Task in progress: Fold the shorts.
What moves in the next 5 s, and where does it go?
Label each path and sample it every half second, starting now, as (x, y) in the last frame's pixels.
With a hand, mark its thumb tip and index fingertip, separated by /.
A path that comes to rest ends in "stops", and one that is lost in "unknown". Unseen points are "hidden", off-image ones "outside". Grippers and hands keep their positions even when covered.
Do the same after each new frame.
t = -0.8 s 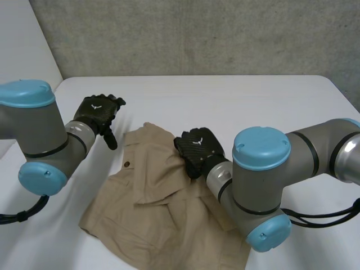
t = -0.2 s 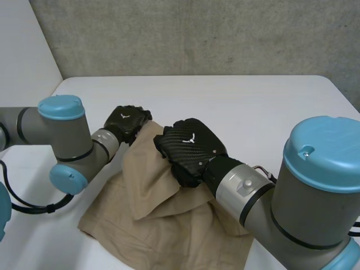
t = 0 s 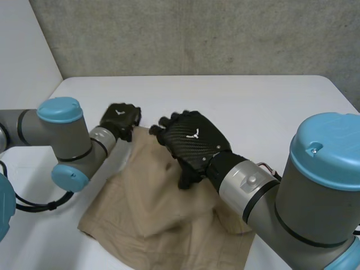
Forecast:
khaki shorts: (166, 204) (110, 83) (199, 144) (197, 144) (195, 144) (194, 143) (193, 142) (193, 143) (195, 142) (200, 173) (201, 174)
left robot hand: (130, 140)/(138, 121) outside (226, 172)/(262, 124) (193, 186)/(217, 144) (161, 200)/(172, 164) (147, 199)/(153, 171) (146, 192)/(152, 170) (143, 195)/(149, 169) (134, 170)/(139, 151) (113, 204)/(123, 185) (119, 172)/(128, 153)
right robot hand: (183, 187)/(151, 132) (235, 144)/(221, 85) (303, 105)/(303, 43) (289, 134)/(283, 89) (275, 163)/(263, 136) (270, 166)/(258, 149) (269, 155)/(260, 142) (267, 157)/(258, 144) (269, 162)/(260, 148) (292, 198)/(274, 180) (286, 173)/(268, 154)

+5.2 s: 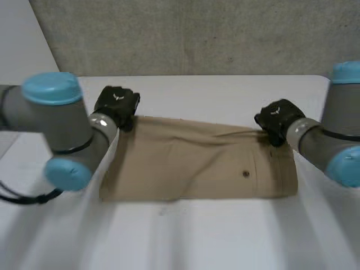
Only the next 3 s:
khaki shorts: (199, 160) (202, 153) (202, 153) (214, 159) (226, 164) (207, 170) (206, 172)
left robot hand: (129, 129)/(136, 111) (147, 112)/(156, 68) (146, 157)/(156, 107) (135, 161)/(144, 107) (124, 164)/(132, 107) (123, 145)/(129, 87) (171, 173)/(174, 125)
right robot hand: (272, 141)/(259, 123) (265, 116)/(257, 88) (277, 168)/(264, 136) (277, 149)/(263, 123) (277, 131)/(261, 111) (210, 159)/(180, 117) (222, 174)/(205, 132)

